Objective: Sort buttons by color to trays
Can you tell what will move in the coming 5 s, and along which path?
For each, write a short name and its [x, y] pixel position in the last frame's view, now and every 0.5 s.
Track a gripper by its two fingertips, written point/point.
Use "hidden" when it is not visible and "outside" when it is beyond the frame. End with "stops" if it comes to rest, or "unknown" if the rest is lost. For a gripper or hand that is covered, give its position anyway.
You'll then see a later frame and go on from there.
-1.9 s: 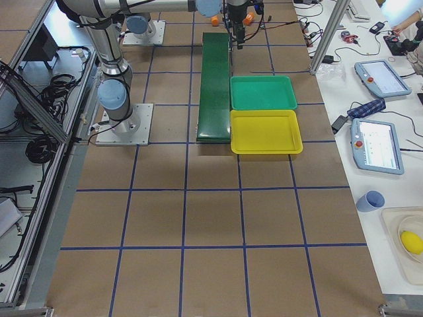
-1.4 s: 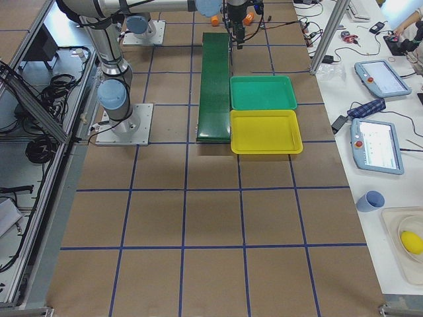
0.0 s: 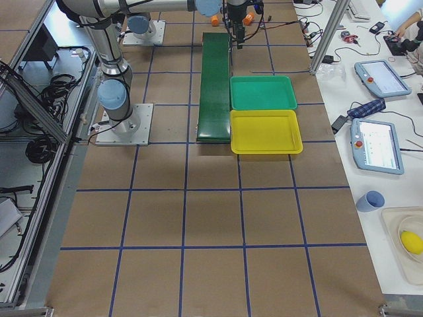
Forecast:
robot's left gripper: outside outside outside outside outside outside outside/[249, 1] [242, 3]/[250, 9] [242, 11]/[250, 16] [243, 14]/[251, 20] [243, 18]/[250, 23]

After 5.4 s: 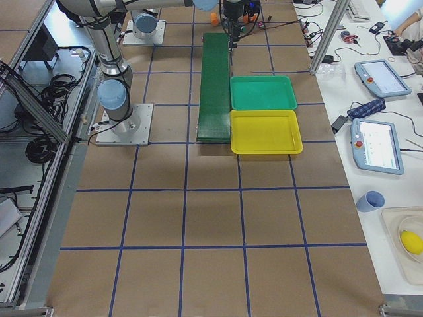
orange cylinder with white print: [247, 18] hidden hidden hidden hidden [220, 28] [218, 32] [218, 36] [218, 39] [218, 41] [218, 42]
robot's left gripper: [244, 20]/[248, 22] [243, 12]/[248, 15] [235, 6]/[241, 8] [227, 17]/[234, 18] [220, 28]/[228, 28] [216, 33]/[224, 33] [214, 35]/[222, 35] [211, 35]/[224, 36] [213, 22]/[227, 23] [215, 4]/[227, 7] outside/[223, 1]

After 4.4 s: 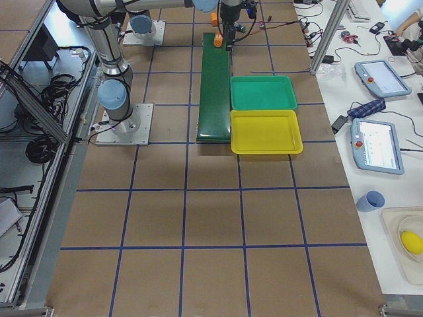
orange cylinder with white print: [218, 40] [218, 42] [218, 44] [218, 46] [218, 48] [218, 51] [218, 53] [218, 56] [218, 58] [218, 60] [218, 63]
robot's left gripper: [215, 6]/[227, 9] outside/[224, 2] outside/[218, 1] outside/[217, 2] [205, 3]/[217, 6] [207, 10]/[220, 12] [208, 14]/[220, 16] [207, 16]/[219, 18] [207, 17]/[218, 19] [207, 18]/[217, 21] [210, 17]/[216, 19]

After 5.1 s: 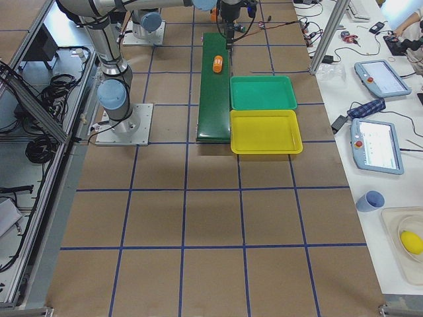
orange cylinder with white print: [217, 64] [217, 66] [217, 69] [217, 72] [217, 75] [216, 77] [216, 80] [215, 83] [214, 85] [214, 88] [214, 91]
plain orange cylinder: [214, 15] [218, 9] [218, 17] [218, 25] [217, 28] [216, 31] [216, 32] [217, 32] [216, 35] [216, 38] [216, 40]
robot's left gripper: [211, 15]/[217, 16] [214, 8]/[221, 9] [218, 15]/[225, 16] [213, 26]/[220, 27] [211, 28]/[218, 29] [212, 30]/[219, 31] [213, 31]/[220, 32] [213, 31]/[220, 32] [210, 28]/[224, 30] [216, 16]/[231, 18] [219, 1]/[232, 3]

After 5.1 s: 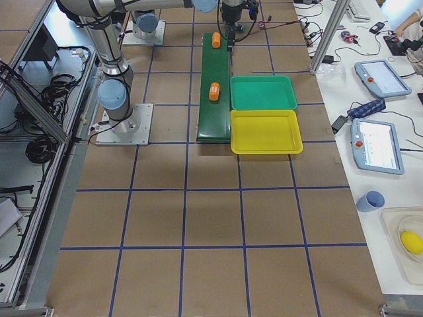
orange cylinder with white print: [214, 92] [214, 95] [214, 98] [213, 102] [213, 105] [213, 108] [213, 111] [213, 114] [213, 117] [213, 120] [213, 123]
plain orange cylinder: [216, 40] [216, 42] [216, 45] [215, 48] [215, 50] [215, 53] [215, 55] [215, 58] [215, 60] hidden hidden
robot's left gripper: outside/[230, 1] outside outside [222, 0]/[226, 7] [223, 6]/[226, 12] [224, 9]/[226, 14] [226, 9]/[227, 11] [225, 1]/[225, 3] outside [219, 3]/[218, 5] [216, 11]/[216, 14]
robot's right gripper: [228, 38]/[229, 51] [228, 46]/[229, 60] [224, 48]/[226, 61] [219, 58]/[228, 71] [217, 62]/[229, 74] [211, 64]/[227, 74] [211, 70]/[227, 79] [211, 75]/[227, 85] [211, 82]/[227, 90] [207, 88]/[224, 95] [206, 93]/[223, 97]

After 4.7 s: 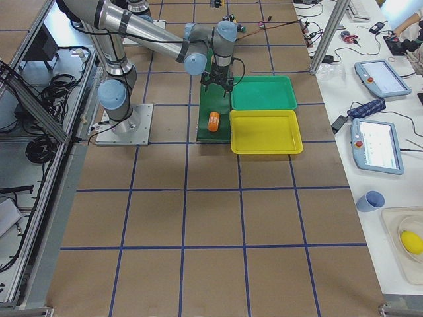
orange cylinder with white print: [213, 122] [213, 125] [213, 128] [213, 131] [207, 150] [202, 160] [199, 162] stops
robot's left gripper: [217, 7]/[217, 9] [215, 15]/[215, 17] [217, 24]/[217, 26] [219, 29]/[219, 32] [221, 34]/[221, 37] [219, 33]/[219, 37] [217, 25]/[217, 32] [220, 4]/[221, 12] outside/[224, 3] [225, 4]/[227, 10] [227, 9]/[229, 15]

